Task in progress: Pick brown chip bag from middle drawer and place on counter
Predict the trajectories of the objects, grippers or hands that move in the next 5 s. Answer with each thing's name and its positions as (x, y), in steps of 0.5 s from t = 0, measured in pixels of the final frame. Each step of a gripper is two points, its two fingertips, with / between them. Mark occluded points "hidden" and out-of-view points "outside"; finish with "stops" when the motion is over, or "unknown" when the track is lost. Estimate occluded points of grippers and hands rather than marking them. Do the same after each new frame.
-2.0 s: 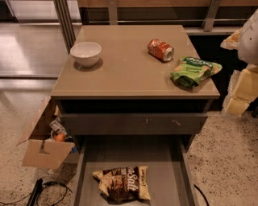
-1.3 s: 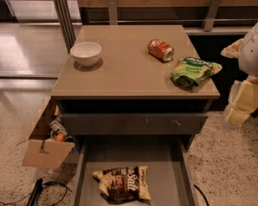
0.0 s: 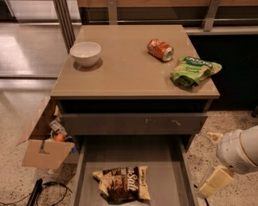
robot gripper: (204, 135)/(198, 195) (198, 136)/(189, 195) (194, 137)/(185, 196) (175, 142)/(168, 199) (162, 146)/(154, 200) (155, 148)/(145, 199) (155, 145)/(144, 195) (145, 156)/(135, 203) (139, 160)/(128, 204) (134, 162)/(122, 204) (129, 164)/(115, 204)

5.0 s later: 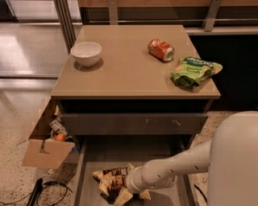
brown chip bag: (122, 184) (122, 184) (121, 185) (120, 185) (119, 185) (118, 182) (115, 175) (115, 168) (117, 167) (116, 162) (112, 147)
robot gripper: (129, 164)/(115, 204) (127, 166)/(115, 202) (124, 171)/(116, 193) (122, 175)/(116, 189) (122, 176)/(117, 188) (121, 172)/(115, 184) (119, 164)/(114, 175) (120, 156)/(117, 167) (122, 154)/(119, 165) (121, 149)/(117, 160) (116, 133)/(112, 146)

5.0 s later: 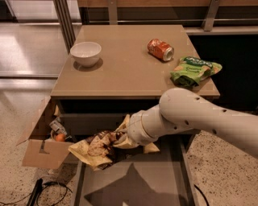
brown chip bag: (112, 147) (108, 125) (107, 113) (108, 102) (111, 76) (114, 62) (115, 55) (124, 54) (130, 57) stops
robot gripper: (116, 133)/(112, 146) (112, 107)/(109, 122) (112, 95)/(109, 110) (113, 84)/(109, 99) (115, 58)/(112, 73) (118, 45)/(114, 60) (119, 39)/(116, 53) (126, 38)/(123, 51) (134, 41)/(131, 55) stops

